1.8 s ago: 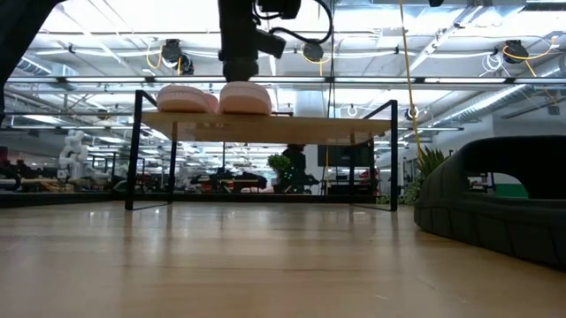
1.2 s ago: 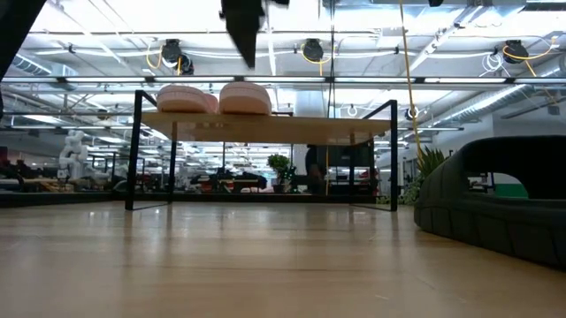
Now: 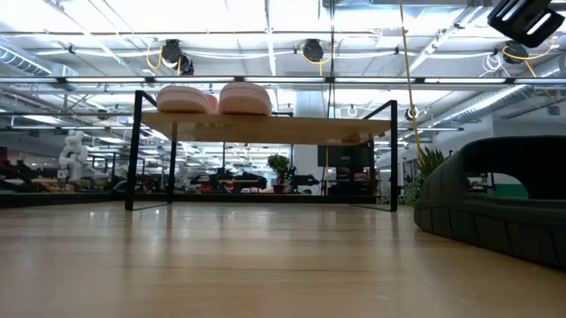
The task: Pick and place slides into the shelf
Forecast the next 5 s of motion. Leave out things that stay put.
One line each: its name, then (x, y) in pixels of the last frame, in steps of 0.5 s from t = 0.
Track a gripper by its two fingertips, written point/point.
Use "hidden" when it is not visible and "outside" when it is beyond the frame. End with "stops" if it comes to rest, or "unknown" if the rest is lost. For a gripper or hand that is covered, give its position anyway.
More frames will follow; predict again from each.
robot's right gripper: outside outside outside/(547, 89) outside outside outside outside outside outside outside outside

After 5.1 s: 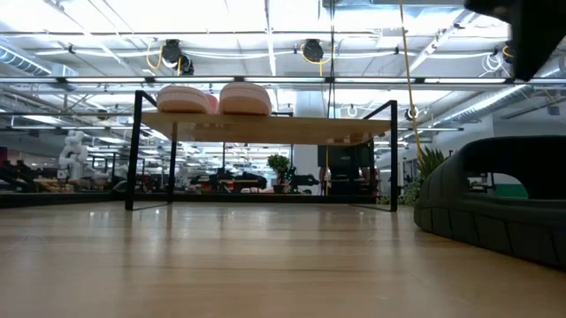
black slide sandal: (506, 201) (506, 201) (499, 201) (491, 201) (481, 200) (473, 198) (463, 198) (454, 198) (454, 197) (456, 189) (460, 177)
robot's right gripper: outside/(547, 66) outside/(539, 126) (549, 145)/(498, 135) (498, 160)/(467, 145) (465, 156)/(449, 137) (467, 186)/(453, 164) (434, 179)/(428, 159) (427, 190)/(417, 170) (418, 192)/(409, 172) (415, 192)/(406, 173) (405, 183)/(405, 182)

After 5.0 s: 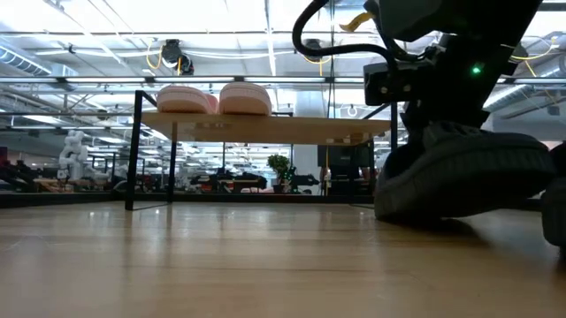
black slide sandal: (460, 177) (402, 131) (345, 86) (299, 53) (302, 69) (302, 84) (299, 96) (301, 100) (300, 102) (298, 102) (293, 101)
robot's right gripper: (405, 183)/(405, 182) (373, 25)/(373, 25) (306, 4)/(306, 4) (283, 50)/(283, 50) (293, 71)/(293, 71) (290, 88)/(290, 88) (289, 98)/(289, 98) (288, 102)/(288, 102) (291, 112)/(291, 112) (286, 110)/(286, 110) (278, 109)/(279, 104)

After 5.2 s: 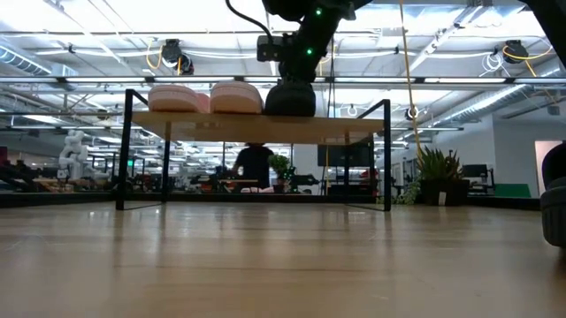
robot's right gripper: (278, 110)/(278, 104) (278, 110)/(278, 103) (279, 109)/(279, 102) (280, 104)/(279, 97) (285, 100)/(285, 94) (282, 89)/(282, 83) outside/(336, 3) outside outside outside outside

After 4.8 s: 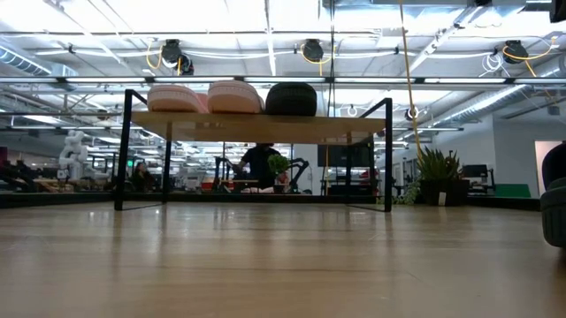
black slide sandal: (563, 196) (564, 192) (564, 188) (564, 184) (543, 160) (500, 110) (456, 61) (408, 26) (363, 38) (343, 74) (339, 90)
robot's right gripper: outside outside outside outside outside outside (509, 48)/(509, 48) outside (357, 32)/(357, 32) (332, 72)/(332, 72) (331, 86)/(331, 86)

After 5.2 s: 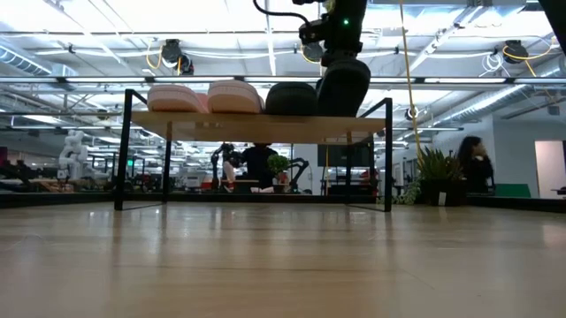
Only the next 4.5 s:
black slide sandal: (342, 91) (342, 88) (346, 88) (350, 94) (355, 101) stops
robot's right gripper: (336, 87)/(336, 87) (337, 85)/(337, 85) (342, 86)/(342, 86) (340, 89)/(340, 89) (353, 110)/(353, 110) (344, 110)/(343, 106) (344, 107)/(342, 100) (347, 95)/(345, 88) (348, 73)/(345, 66) outside

